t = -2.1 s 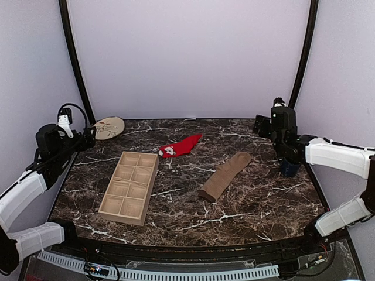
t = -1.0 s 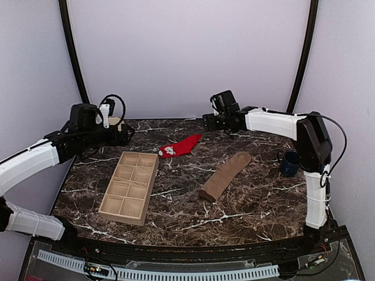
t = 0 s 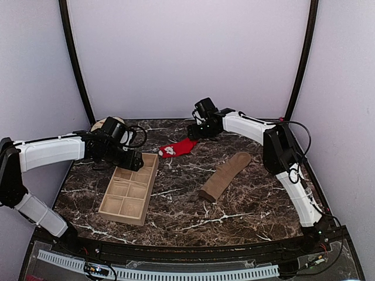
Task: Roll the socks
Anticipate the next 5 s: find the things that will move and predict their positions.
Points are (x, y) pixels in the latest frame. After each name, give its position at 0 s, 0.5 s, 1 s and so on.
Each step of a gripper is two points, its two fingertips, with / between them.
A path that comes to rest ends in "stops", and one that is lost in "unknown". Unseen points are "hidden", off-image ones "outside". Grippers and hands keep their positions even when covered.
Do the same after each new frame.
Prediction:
red sock: (180, 146) (180, 147) (181, 147) (188, 145) (196, 143) (200, 142) stops
robot's left gripper: (125, 160)/(142, 164) (128, 157)/(145, 160) (131, 151)/(148, 154) (142, 149)/(158, 153) (166, 165)/(182, 173) (191, 183)/(205, 194) (194, 187)/(209, 197) (192, 188)/(201, 194) (188, 188)/(197, 193) (186, 188)/(195, 193) (185, 188)/(194, 193)
robot's right gripper: (190, 136)/(204, 134) (191, 137)/(203, 136) (196, 140)/(198, 141) (206, 125)/(208, 125) (217, 134)/(221, 134) (223, 131)/(236, 130) (233, 141)/(246, 141) (240, 153)/(253, 152) (242, 155)/(255, 155) (245, 157)/(255, 159) (244, 157)/(247, 158)

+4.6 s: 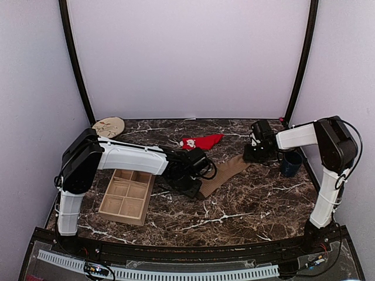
brown sock: (223, 174) (223, 175) (223, 175) (222, 175) (222, 174) (221, 174) (220, 173) (218, 173) (215, 174) (211, 178) (208, 179)
robot's right gripper: (245, 157)/(253, 158) (244, 158)/(246, 158) (238, 149)/(241, 150) (240, 150)/(248, 151) (244, 157)/(252, 158) (245, 159)/(247, 159) (244, 156)/(245, 157) (239, 149)/(240, 149) (225, 155)/(226, 155) (212, 162)/(213, 162) (205, 170)/(206, 170)

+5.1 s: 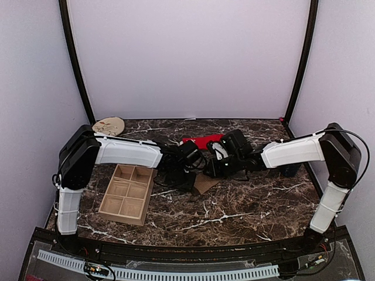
robot's left gripper: (181, 186)/(191, 188) (178, 188)/(189, 189) (178, 189)/(188, 190) (178, 190)/(187, 190) (172, 186)/(183, 186) (189, 172)/(198, 173) (198, 179)/(203, 179) (196, 188)/(200, 189) (194, 191)/(198, 192) stops
robot's right gripper: (204, 172)/(205, 172) (196, 177)/(197, 177) (192, 183)/(193, 183) (191, 185)/(196, 185) (193, 176)/(198, 176) (209, 167)/(214, 167) (211, 165)/(215, 165) (207, 165)/(211, 166) (204, 170)/(208, 171) (211, 168)/(214, 169) (212, 161)/(215, 162)

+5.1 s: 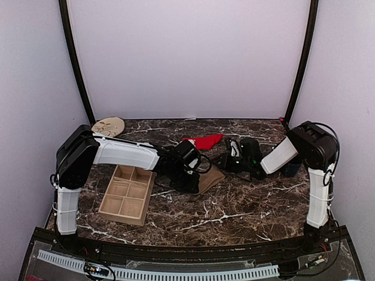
brown sock: (207, 179) (207, 179) (204, 179) (201, 178) (200, 177) (200, 177) (198, 179) (193, 185) (184, 190) (178, 193) (180, 193)
robot's left gripper: (193, 191)/(197, 192) (192, 191)/(196, 191) (188, 189)/(192, 190) (182, 182)/(187, 186) (182, 182)/(186, 186) (182, 182)/(186, 186) (175, 178)/(182, 183) (166, 168)/(177, 172) (153, 192)/(165, 197) (159, 196)/(172, 200) (174, 199)/(188, 205)
robot's right gripper: (213, 161)/(216, 162) (220, 158)/(223, 160) (223, 166)/(227, 167) (218, 159)/(223, 160) (212, 166)/(218, 167) (209, 165)/(213, 165) (212, 169)/(213, 169) (214, 182)/(215, 182) (193, 201)/(194, 203) (193, 201)/(200, 209) (210, 199)/(220, 203)

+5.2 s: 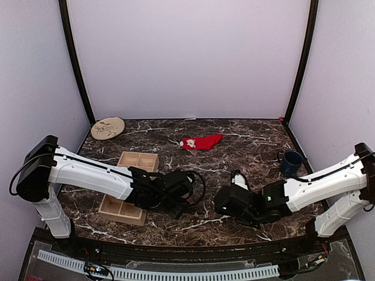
brown sock: hidden (180, 193) (180, 193) (180, 193) (180, 193) (180, 194) (180, 195) (181, 197) (181, 202) (182, 206) (181, 207)
robot's left gripper: (173, 197)/(185, 207) (174, 197)/(181, 209) (171, 202)/(176, 215) (174, 199)/(178, 213) (172, 199)/(175, 212) (174, 201)/(176, 211) (176, 204)/(176, 207) (177, 209)/(177, 209) (177, 217)/(177, 217) (174, 220)/(174, 220) (173, 220)/(173, 220)
robot's right gripper: (215, 198)/(226, 200) (226, 194)/(236, 196) (227, 193)/(237, 195) (227, 192)/(237, 194) (229, 190)/(239, 193) (229, 188)/(239, 191) (230, 186)/(240, 189) (229, 184)/(239, 186) (221, 191)/(231, 190) (205, 205)/(216, 199) (191, 212)/(200, 204)

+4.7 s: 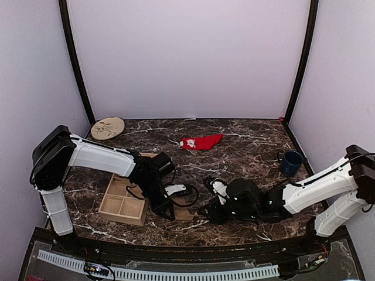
robot's left gripper: (173, 219)/(173, 220) (172, 221)/(172, 221) (168, 222)/(168, 222) (168, 221)/(168, 221) (167, 221)/(167, 221) (167, 222)/(167, 222) (166, 220)/(168, 221) (166, 214)/(169, 216) (167, 209)/(171, 211) (167, 206)/(170, 211) (166, 214)/(168, 221)
robot's right gripper: (199, 210)/(209, 202) (186, 216)/(195, 207) (180, 221)/(188, 211) (175, 224)/(181, 213) (175, 226)/(180, 218) (175, 224)/(176, 222) (176, 222)/(176, 222) (179, 220)/(179, 220) (188, 223)/(188, 223) (182, 224)/(182, 224) (186, 223)/(186, 223)

